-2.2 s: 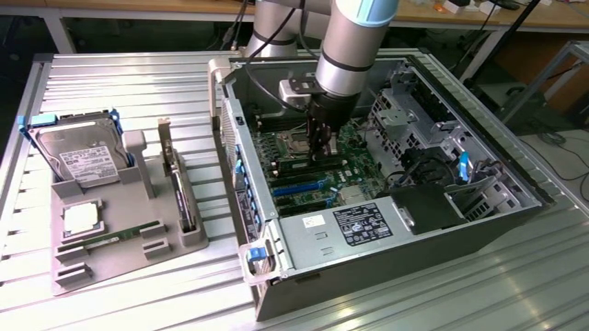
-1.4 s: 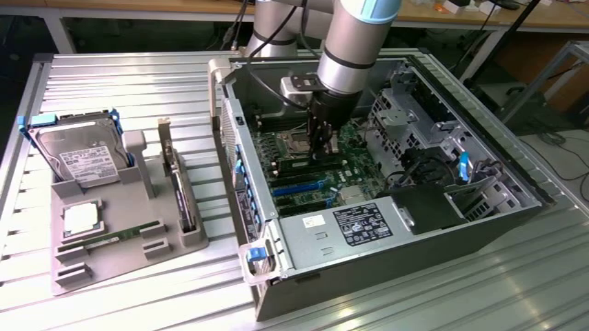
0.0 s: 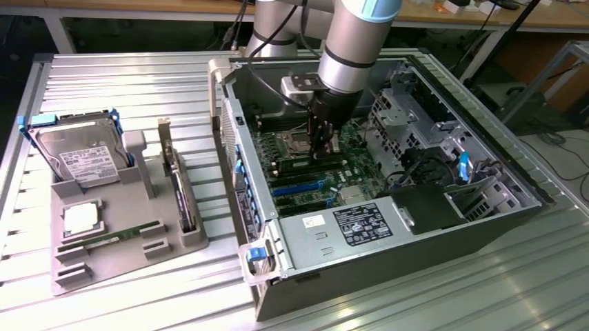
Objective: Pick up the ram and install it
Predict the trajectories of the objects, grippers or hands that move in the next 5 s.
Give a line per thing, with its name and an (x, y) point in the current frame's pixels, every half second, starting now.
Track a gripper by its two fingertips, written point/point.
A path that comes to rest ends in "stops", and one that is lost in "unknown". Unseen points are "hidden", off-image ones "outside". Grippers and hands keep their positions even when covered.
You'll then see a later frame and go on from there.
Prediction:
gripper: (312, 161)/(313, 163) (312, 161)/(313, 163) (312, 161)/(313, 163) (312, 162)/(313, 164) (312, 162)/(313, 164) (312, 162)/(312, 164) (311, 164)/(312, 165) (311, 164)/(312, 165) (310, 161)/(313, 168) (311, 157)/(314, 164) (311, 149)/(311, 149)

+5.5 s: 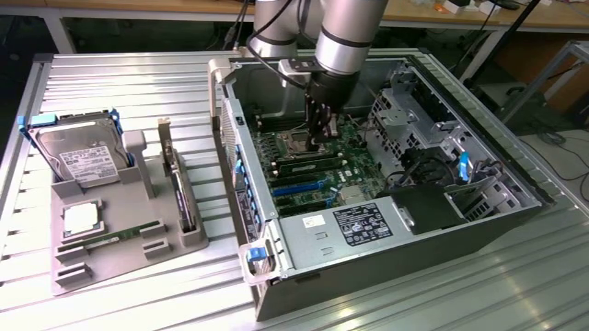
gripper: (311, 149)/(311, 149) (311, 146)/(312, 146) (312, 145)/(312, 145) (312, 145)/(312, 145) (312, 145)/(312, 145) (322, 144)/(322, 144) (339, 151)/(339, 151) (342, 151)/(342, 152) (340, 155)/(341, 156) (339, 160)/(339, 160) (341, 154)/(342, 154)

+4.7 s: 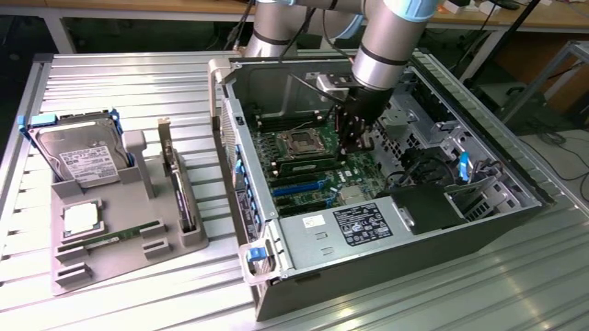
gripper: (339, 159)/(339, 160) (340, 152)/(340, 153) (325, 155)/(325, 155) (310, 157)/(310, 157) (292, 160)/(292, 160) (289, 161)/(289, 161) (288, 162)/(288, 162) (287, 167)/(287, 168) (287, 166)/(287, 167) (293, 161)/(293, 161) (307, 159)/(307, 159)

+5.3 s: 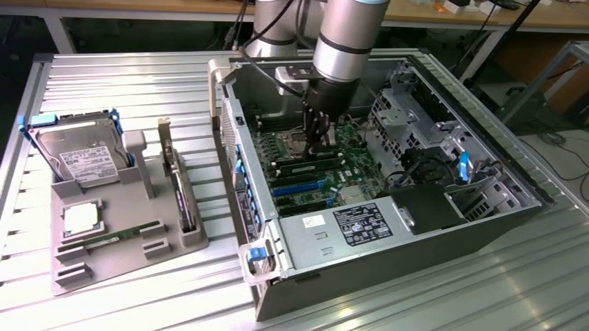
gripper: (316, 158)/(316, 158) (328, 156)/(328, 156) (337, 155)/(337, 155) (340, 154)/(340, 154) (344, 150)/(344, 150) (349, 140)/(349, 141) (353, 132)/(353, 132) stops

